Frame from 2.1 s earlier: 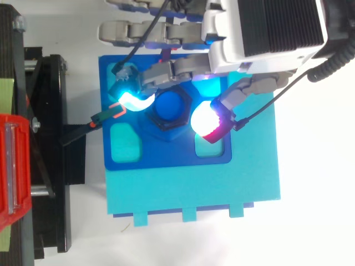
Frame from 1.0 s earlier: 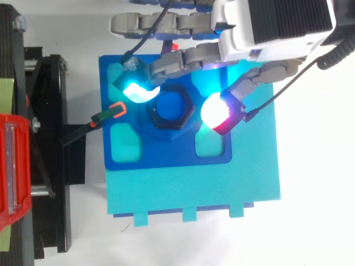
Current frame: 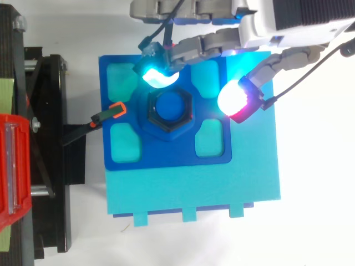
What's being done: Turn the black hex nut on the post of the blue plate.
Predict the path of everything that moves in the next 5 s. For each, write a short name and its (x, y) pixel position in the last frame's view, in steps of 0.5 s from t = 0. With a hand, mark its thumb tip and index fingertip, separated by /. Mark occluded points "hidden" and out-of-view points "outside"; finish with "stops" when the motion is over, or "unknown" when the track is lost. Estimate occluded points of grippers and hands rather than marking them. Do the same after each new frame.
robot hand with glowing fingertips: (225, 103)/(161, 83) (236, 101)/(172, 79) (242, 104)/(179, 82) (245, 117)/(181, 89) (250, 129)/(186, 97) (257, 135)/(192, 104) (266, 139)/(198, 112) (252, 138)/(176, 123) (201, 147)/(125, 140) (191, 146)/(120, 139) (191, 142)/(123, 134)

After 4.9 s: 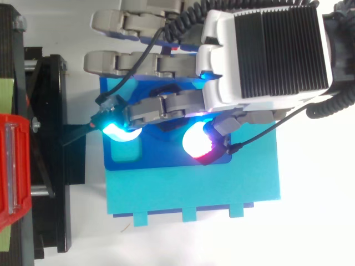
robot hand with glowing fingertips: (190, 144)/(122, 136) (192, 137)/(125, 127) (193, 134)/(126, 124) (194, 131)/(128, 120) (196, 128)/(131, 116) (198, 125)/(134, 111) (198, 125)/(135, 108) (195, 129)/(134, 106) (192, 131)/(132, 107) (190, 134)/(130, 107) (194, 131)/(133, 103)

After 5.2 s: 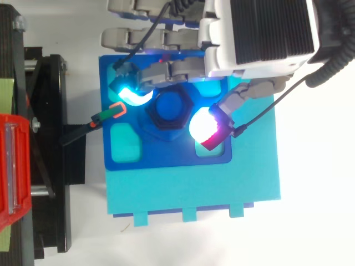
robot hand with glowing fingertips: (197, 129)/(136, 100) (204, 123)/(144, 92) (213, 117)/(153, 84) (227, 112)/(167, 78) (238, 110)/(178, 77) (246, 112)/(186, 80) (256, 116)/(195, 84) (252, 121)/(189, 95) (227, 128)/(160, 117) (212, 129)/(146, 126) (199, 129)/(136, 130)

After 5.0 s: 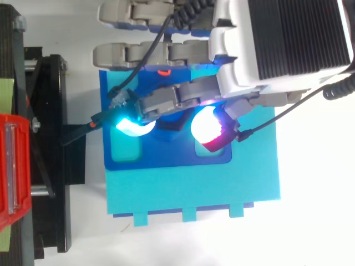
robot hand with glowing fingertips: (199, 129)/(136, 130) (200, 126)/(136, 123) (202, 124)/(136, 116) (201, 124)/(135, 115) (199, 124)/(133, 113) (199, 119)/(134, 104) (200, 116)/(136, 100) (202, 114)/(139, 98) (203, 115)/(141, 97) (204, 115)/(142, 96) (205, 115)/(144, 95)

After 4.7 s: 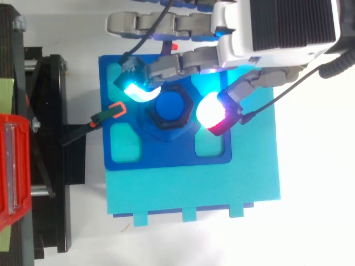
robot hand with glowing fingertips: (204, 115)/(143, 96) (205, 115)/(144, 94) (206, 114)/(145, 94) (204, 112)/(146, 90) (213, 119)/(148, 87) (216, 123)/(150, 85) (219, 124)/(153, 84) (225, 124)/(159, 81) (232, 123)/(169, 80) (241, 124)/(181, 82) (246, 125)/(186, 84)

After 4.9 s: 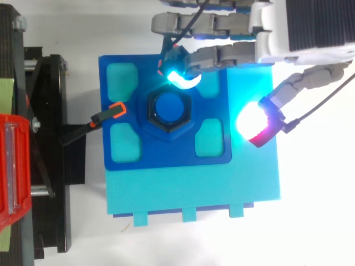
robot hand with glowing fingertips: (244, 125)/(184, 83) (255, 127)/(194, 86) (265, 130)/(200, 91) (248, 134)/(177, 116) (227, 150)/(153, 138) (211, 153)/(142, 137) (205, 144)/(138, 127) (206, 132)/(139, 117) (205, 130)/(139, 115) (204, 133)/(138, 118) (204, 135)/(138, 120)

